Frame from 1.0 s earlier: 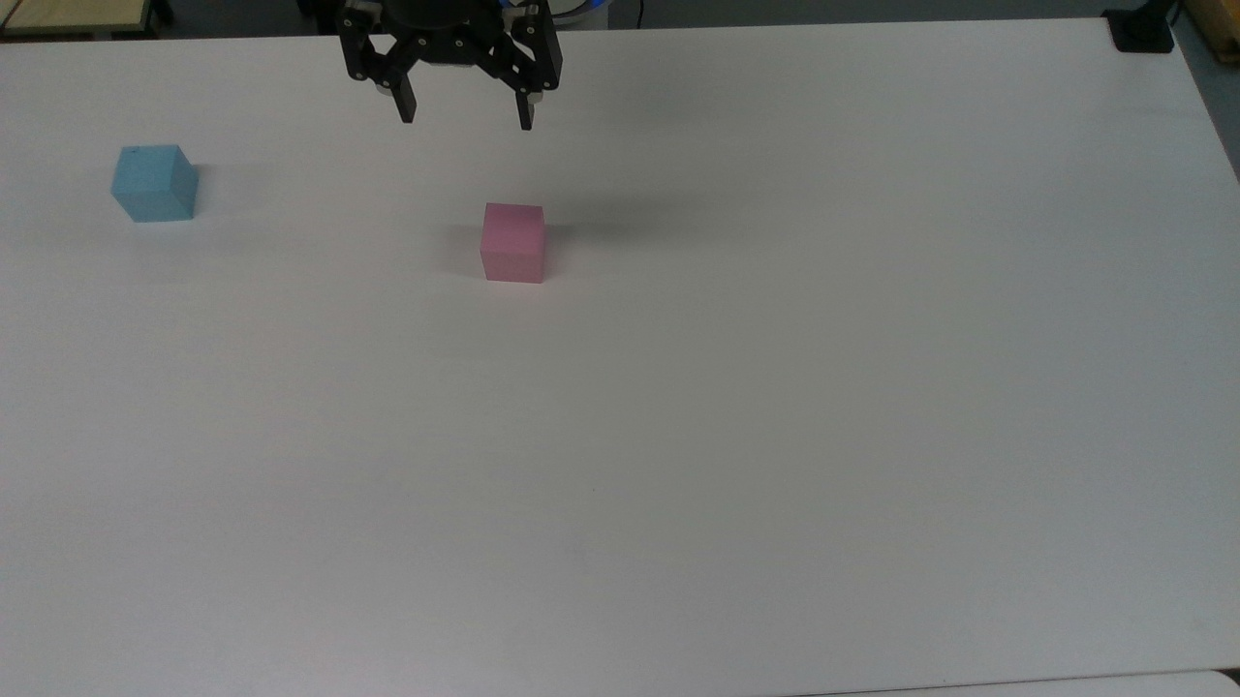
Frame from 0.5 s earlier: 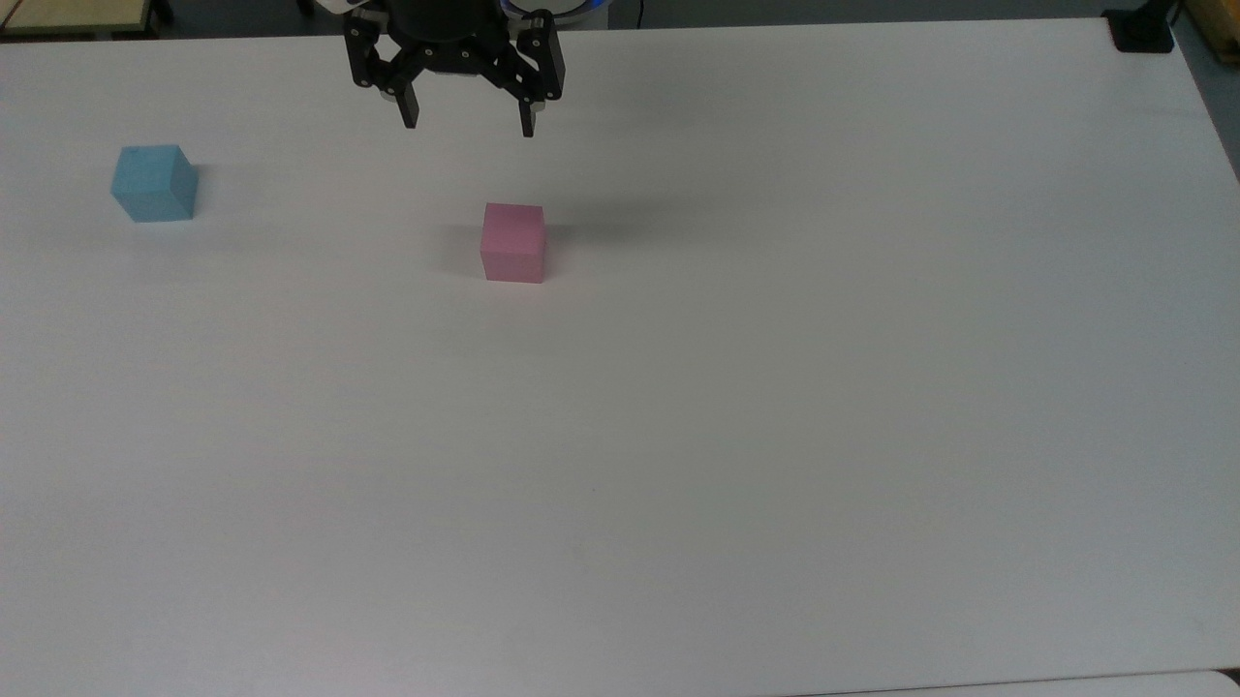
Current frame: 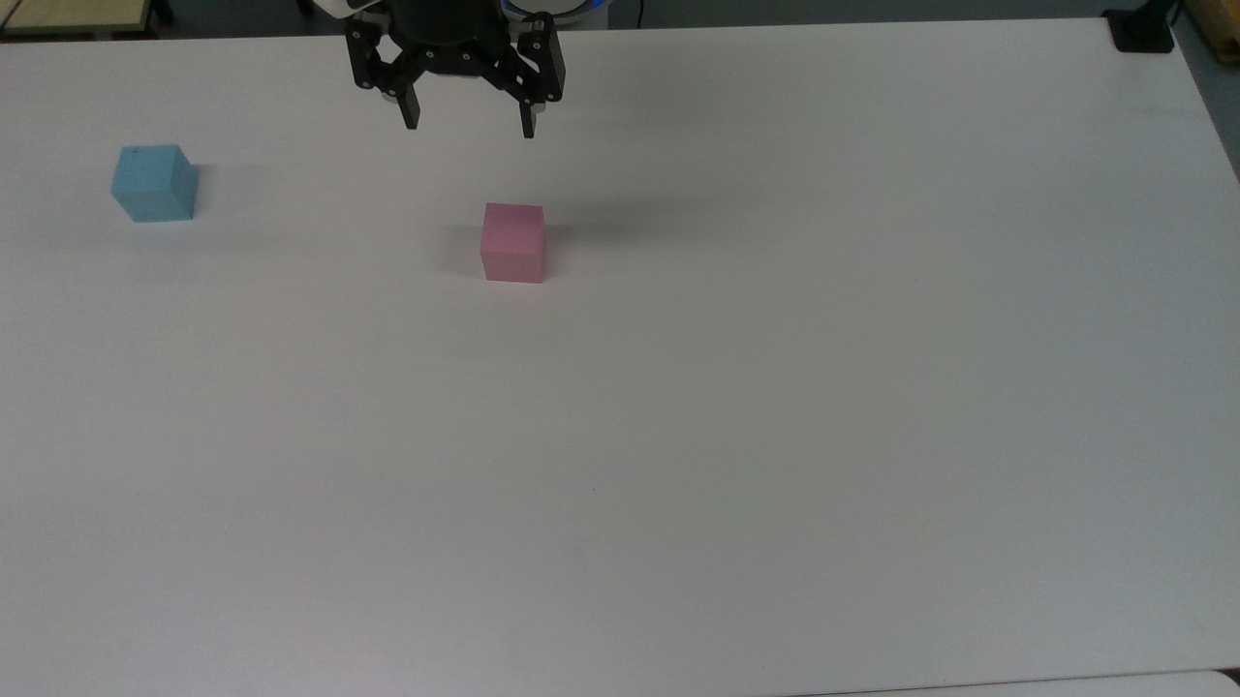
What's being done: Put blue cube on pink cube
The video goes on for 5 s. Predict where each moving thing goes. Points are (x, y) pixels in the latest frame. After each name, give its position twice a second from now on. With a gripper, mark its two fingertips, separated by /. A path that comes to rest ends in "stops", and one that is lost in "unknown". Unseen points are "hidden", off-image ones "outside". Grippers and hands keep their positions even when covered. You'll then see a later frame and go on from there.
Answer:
black two-finger gripper: (413, 128)/(529, 137) (413, 128)/(529, 137) (413, 128)/(529, 137) (413, 128)/(529, 135) (411, 126)/(527, 134) (379, 115)/(495, 127) (226, 86)/(339, 106) (103, 87)/(211, 97) (86, 120)/(186, 132) (77, 138)/(172, 151) (101, 167)/(190, 178)

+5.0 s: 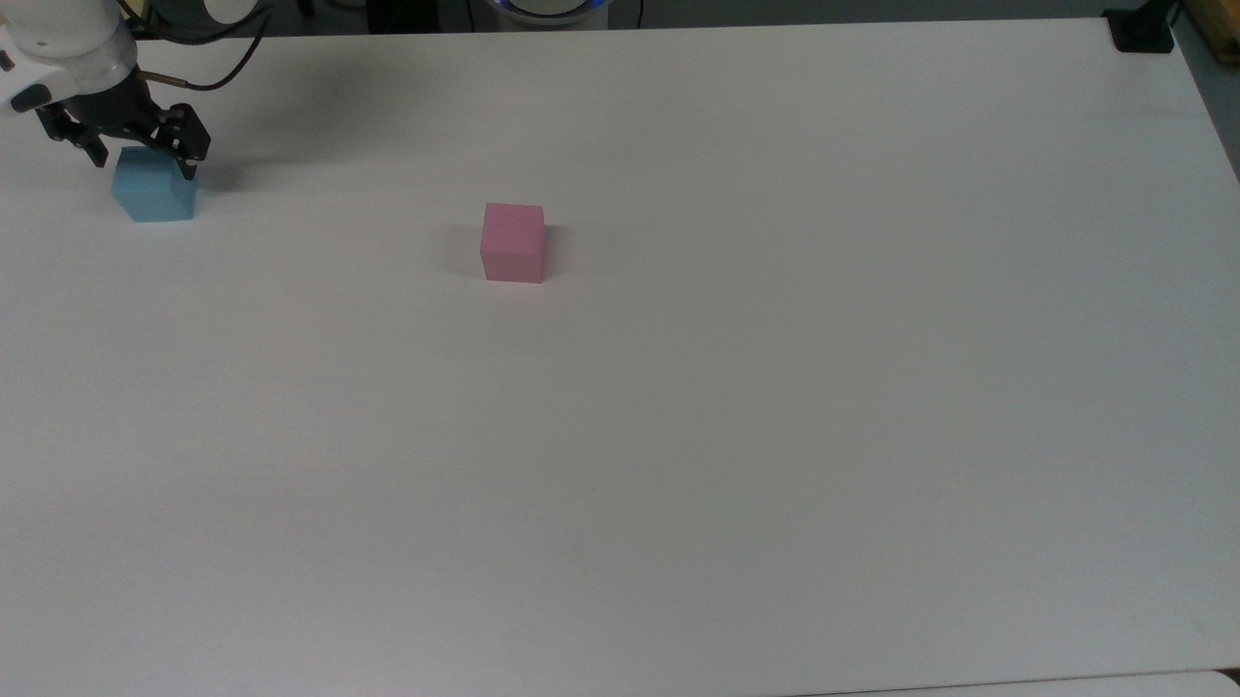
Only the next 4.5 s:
blue cube: (155, 184) (155, 182) (159, 155) (242, 133) (384, 146) (469, 161) (503, 190) (509, 214) stops
black two-finger gripper: (101, 167)/(190, 178) (113, 174)/(184, 184) (120, 141)/(187, 155) (201, 118)/(271, 132) (345, 131)/(416, 146) (430, 149)/(500, 163) (469, 180)/(534, 192) (478, 204)/(540, 216) (460, 207)/(542, 219) (428, 180)/(523, 200)

